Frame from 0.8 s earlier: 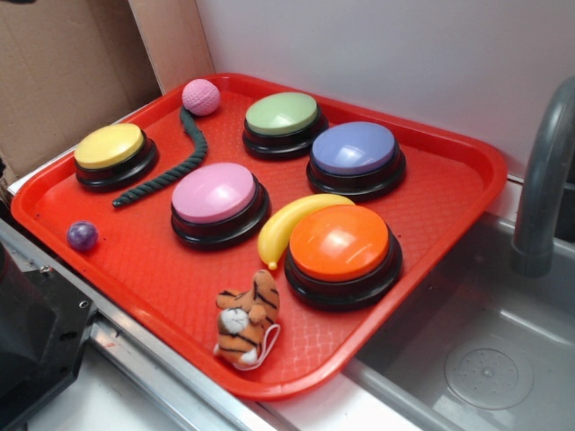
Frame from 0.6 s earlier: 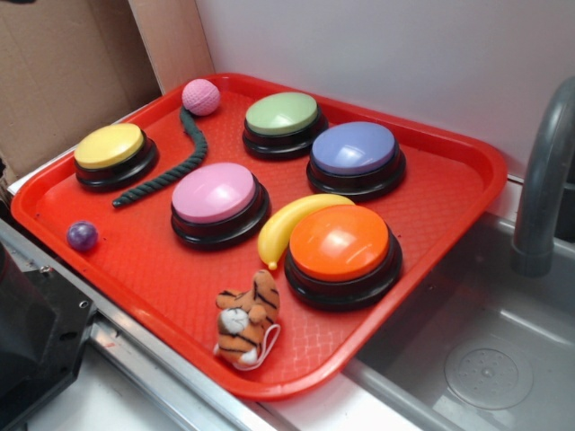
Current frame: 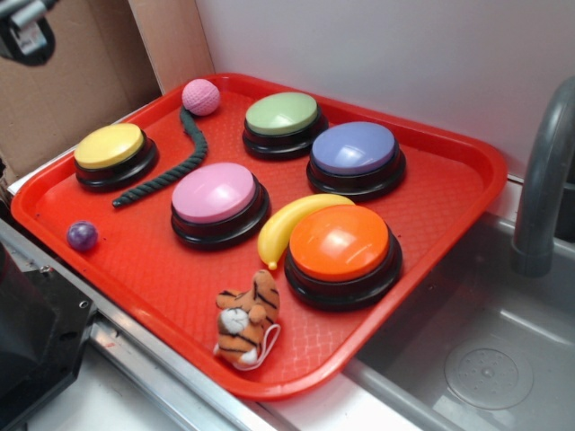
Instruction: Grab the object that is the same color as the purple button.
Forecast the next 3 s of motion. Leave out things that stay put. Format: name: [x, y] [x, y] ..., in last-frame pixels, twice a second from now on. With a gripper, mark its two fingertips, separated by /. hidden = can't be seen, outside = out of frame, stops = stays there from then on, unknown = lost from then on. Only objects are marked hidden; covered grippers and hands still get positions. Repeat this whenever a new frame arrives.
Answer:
purple marble: [83, 235] [83, 235] [83, 235] [83, 235] [80, 236] [76, 221] [69, 172]
robot's right gripper: [1, 41]/[43, 56] [30, 120]/[67, 141] [63, 170]/[95, 199] [77, 213]/[107, 244] [76, 231]/[102, 256] [71, 232]/[92, 249] [78, 134]/[109, 141]

